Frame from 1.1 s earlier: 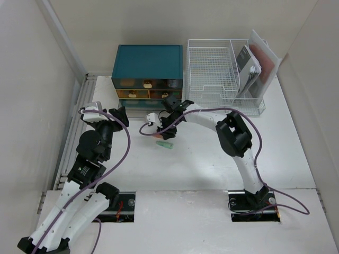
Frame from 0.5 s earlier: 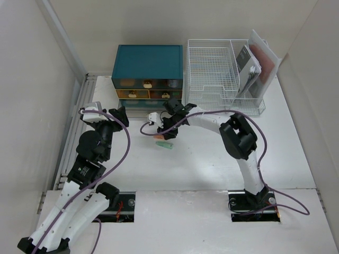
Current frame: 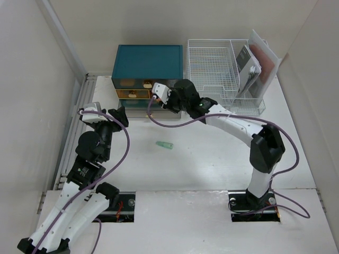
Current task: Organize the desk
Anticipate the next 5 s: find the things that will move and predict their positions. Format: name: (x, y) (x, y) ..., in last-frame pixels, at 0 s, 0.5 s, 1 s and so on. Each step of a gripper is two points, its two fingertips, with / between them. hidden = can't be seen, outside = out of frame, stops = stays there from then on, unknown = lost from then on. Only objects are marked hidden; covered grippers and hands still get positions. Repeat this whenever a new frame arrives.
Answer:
green highlighter: (165, 144) (165, 144) (165, 144) (165, 144) (159, 154) (152, 165) (151, 166) (151, 166) (151, 165) (149, 164) hidden
robot's right gripper: (165, 105)/(166, 100) (173, 103)/(175, 98) (175, 109)/(177, 103) (171, 108)/(173, 103) (170, 147)/(167, 141) (170, 148)/(167, 142) (158, 162)/(154, 155) (153, 165)/(150, 157) (151, 172)/(149, 164) (148, 160)/(148, 155) (159, 121)/(160, 116)

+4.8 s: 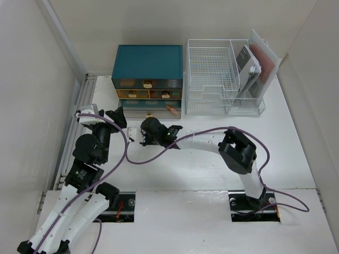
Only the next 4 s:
wide translucent teal drawer: (150, 109) (150, 109) (150, 109) (150, 109) (150, 108) (150, 107) (150, 102) stops
robot's right gripper: (153, 137)/(153, 132) (169, 108)/(170, 104) (170, 106)/(171, 101) (169, 105)/(171, 100) (162, 114)/(162, 114) (172, 114)/(172, 114) (176, 102)/(176, 102) (165, 116)/(167, 106) (186, 80)/(206, 67)

